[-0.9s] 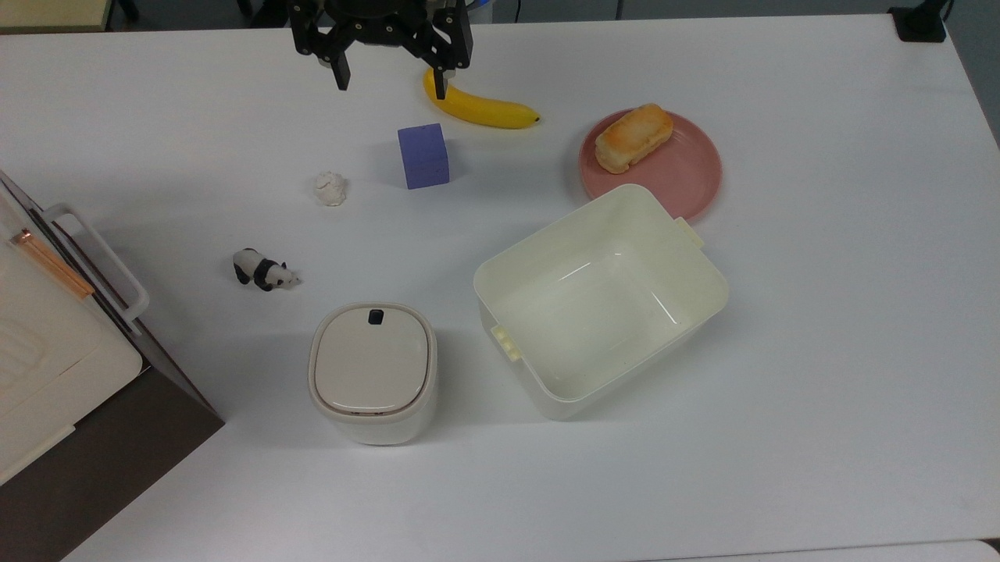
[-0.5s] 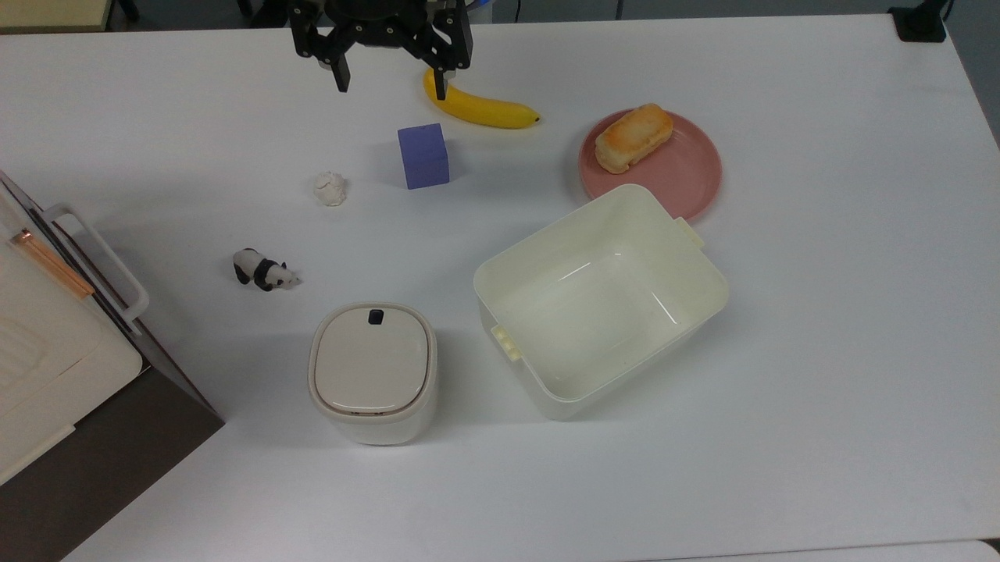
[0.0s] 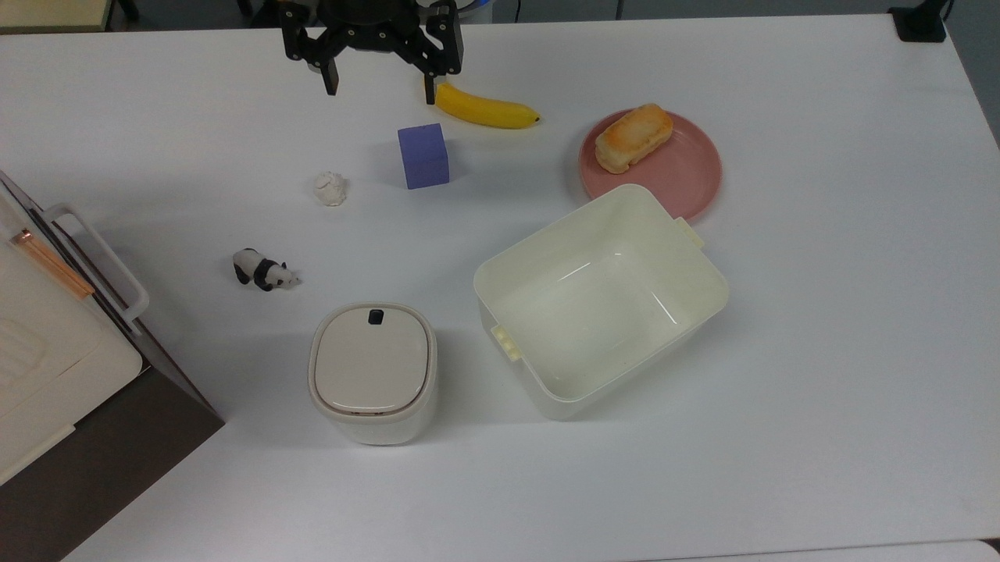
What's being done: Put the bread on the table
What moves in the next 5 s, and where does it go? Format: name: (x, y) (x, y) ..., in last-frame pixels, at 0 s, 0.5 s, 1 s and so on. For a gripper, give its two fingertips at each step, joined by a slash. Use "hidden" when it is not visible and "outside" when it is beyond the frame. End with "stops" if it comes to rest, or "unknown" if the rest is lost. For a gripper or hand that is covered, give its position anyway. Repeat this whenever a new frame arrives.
gripper: (336, 89)/(426, 96) (344, 89)/(434, 96) (347, 90)/(437, 96) (386, 100)/(473, 102) (499, 82)/(579, 70) (576, 97)/(645, 78) (620, 80)/(683, 62) (624, 72)/(683, 54) (620, 123)/(676, 106) (611, 134)/(667, 118) (602, 141)/(658, 126)

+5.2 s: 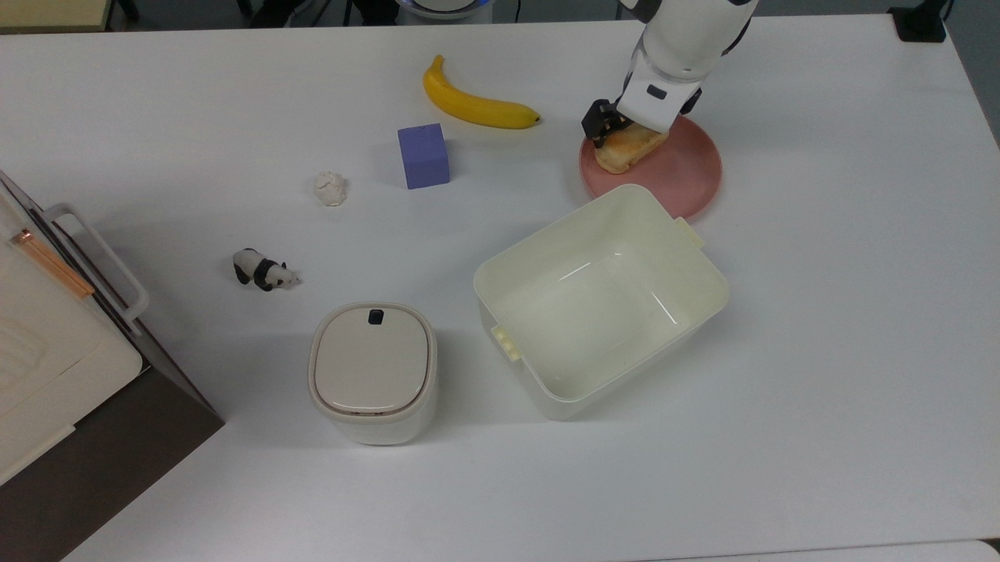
golden bread roll: (633, 139) (631, 142) (611, 161) (539, 179) (465, 201) (434, 237) stops
gripper: (601, 143)/(654, 129) (620, 142)/(635, 138) (608, 162)/(624, 158) (530, 178)/(548, 175) (428, 182)/(447, 180) (407, 187)/(455, 184) (373, 181)/(453, 182) (362, 146)/(447, 151) (358, 125)/(446, 129) (358, 101)/(448, 105) (353, 97)/(444, 102)

